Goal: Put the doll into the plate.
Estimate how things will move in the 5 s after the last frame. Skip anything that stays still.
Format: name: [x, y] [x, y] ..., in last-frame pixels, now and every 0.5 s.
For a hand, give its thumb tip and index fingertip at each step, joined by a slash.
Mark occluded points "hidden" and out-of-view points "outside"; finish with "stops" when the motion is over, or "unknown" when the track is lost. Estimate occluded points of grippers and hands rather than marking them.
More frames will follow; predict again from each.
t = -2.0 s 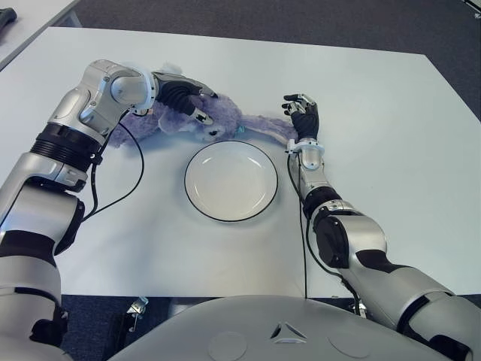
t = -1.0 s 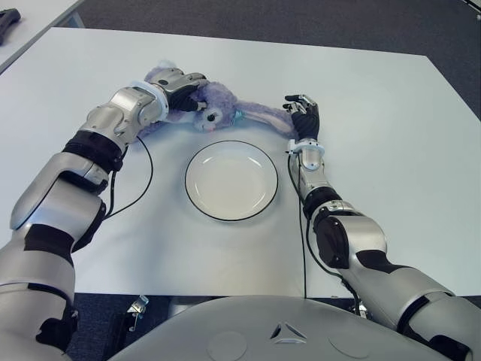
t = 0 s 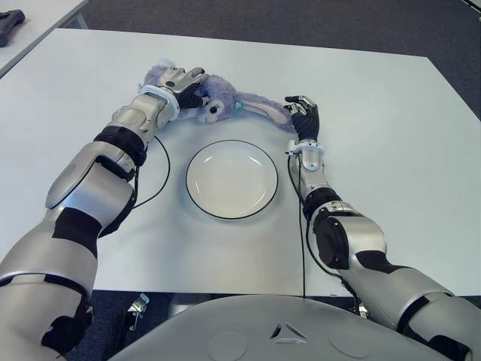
purple plush rabbit: [194, 100] [192, 98] [189, 98] [187, 97] [184, 94] [175, 89] [174, 75] [177, 71] [181, 67] [190, 70] [198, 73]
left robot hand: [208, 100]/[207, 77] [201, 95]/[203, 76] [195, 92]/[197, 75] [193, 91]/[193, 74] [190, 86]/[189, 71] [183, 80]/[180, 65] [181, 65]/[177, 47] [186, 58]/[183, 38] [191, 53]/[189, 32] [200, 55]/[199, 32] [210, 56]/[209, 33]

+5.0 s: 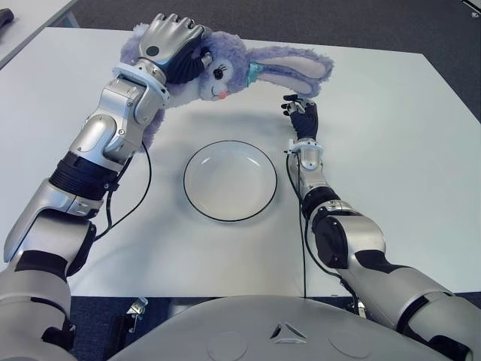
purple plush rabbit: [198, 73] [208, 79] [216, 90] [223, 108] [230, 123] [236, 132] [242, 140] [247, 147] [247, 151] [246, 153] [246, 159]
left robot hand: [210, 56]/[209, 33] [219, 65]/[221, 41] [227, 78]/[233, 55] [235, 98]/[243, 75] [243, 115]/[252, 93] [249, 123]/[256, 101] [254, 131]/[261, 110] [259, 138]/[265, 117] [259, 140]/[264, 119] [258, 141]/[261, 120] [258, 148]/[260, 126]

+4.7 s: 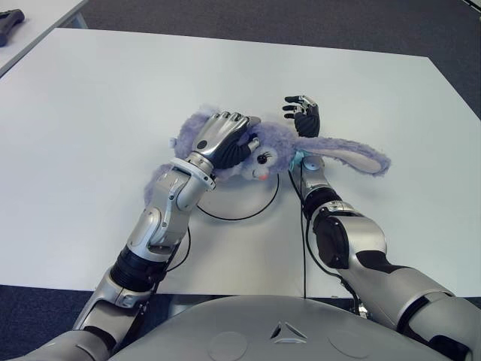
purple plush rabbit: [245, 153] [246, 162] [247, 170] [247, 175] [247, 180] [247, 180] [247, 179] [246, 175] [241, 168] [237, 161] [237, 163]
left robot hand: [258, 141]/[260, 120] [258, 152]/[260, 130] [262, 167]/[262, 137] [270, 186]/[268, 137] [277, 206]/[274, 138] [278, 204]/[273, 137] [277, 201]/[274, 134] [274, 193]/[274, 129] [266, 174]/[264, 115] [254, 154]/[250, 95] [246, 137]/[239, 76]
right robot hand: [295, 111]/[286, 99] [293, 111]/[284, 99] [292, 111]/[283, 99] [293, 111]/[284, 99] [293, 111]/[284, 99] [294, 111]/[285, 99] [292, 111]/[285, 99] [288, 111]/[283, 99] [284, 112]/[281, 99] stops

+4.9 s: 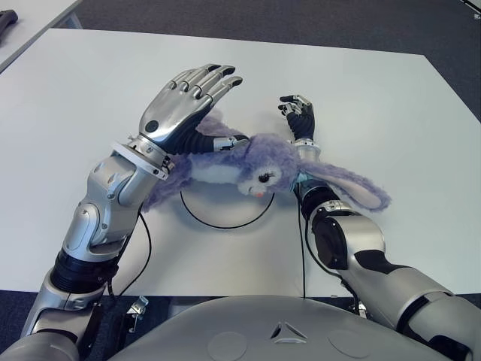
left robot hand: [249, 140]/[242, 80] [235, 127]/[226, 62] [222, 114]/[210, 44] [201, 97]/[187, 30] [181, 81]/[163, 15] [161, 65]/[140, 0] [183, 79]/[165, 30] [204, 93]/[190, 60] [201, 91]/[185, 65] [195, 90]/[180, 69] [185, 88]/[171, 67]

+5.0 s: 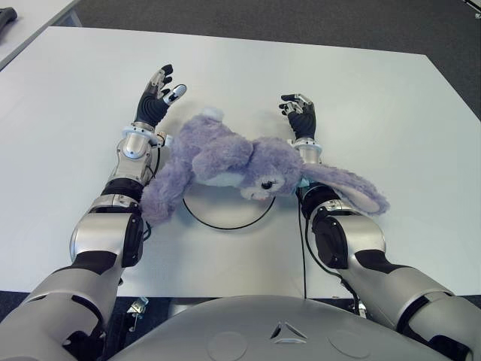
purple plush rabbit: [240, 167] [243, 168] [248, 168] [256, 168] stops
white plate with dark rim: [227, 187] [231, 186] [237, 185] [243, 183] stops
left robot hand: [185, 88]/[171, 67] [179, 86]/[164, 64] [171, 82]/[153, 60] [166, 83]/[147, 69] [165, 86]/[149, 80] [164, 87]/[145, 82] [165, 89]/[145, 82] [174, 91]/[153, 81] [175, 91]/[154, 81] [178, 92]/[157, 81] [180, 93]/[158, 81]
right robot hand: [284, 111]/[282, 98] [286, 111]/[283, 99] [289, 111]/[286, 99] [289, 111]/[295, 95] [280, 108]/[304, 89] stops

